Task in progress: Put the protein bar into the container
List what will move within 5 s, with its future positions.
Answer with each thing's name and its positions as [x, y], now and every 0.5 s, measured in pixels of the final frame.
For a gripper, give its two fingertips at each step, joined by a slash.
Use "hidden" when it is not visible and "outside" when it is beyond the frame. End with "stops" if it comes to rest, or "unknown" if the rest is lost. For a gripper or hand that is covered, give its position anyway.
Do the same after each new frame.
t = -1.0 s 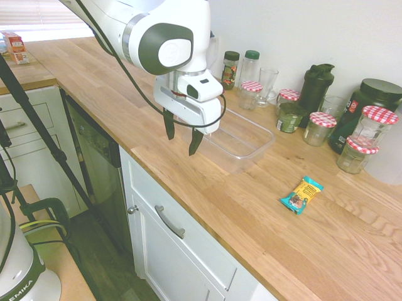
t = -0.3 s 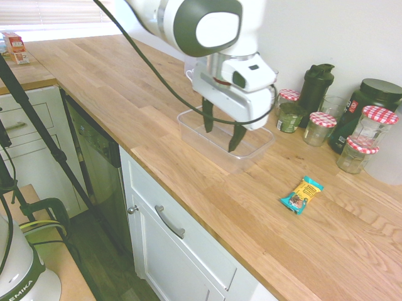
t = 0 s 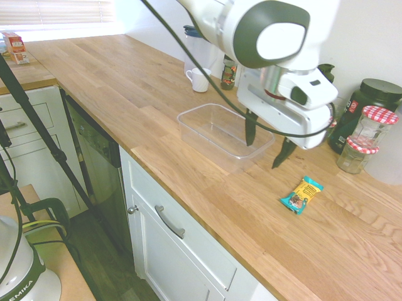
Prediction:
teal and yellow protein bar: [302, 195] [302, 195] [302, 195] [302, 195] [302, 195] [302, 195] [300, 193] [286, 146] [269, 127] [250, 137] [242, 148]
gripper: [277, 166]/[253, 145] [313, 185]/[288, 164] [316, 196]/[290, 176] [314, 204]/[289, 184] [317, 208]/[291, 187] [314, 204]/[291, 186] [307, 198]/[297, 190] [314, 149]/[302, 142] [251, 117]/[241, 113] [246, 135]/[237, 132] [249, 146]/[240, 142]

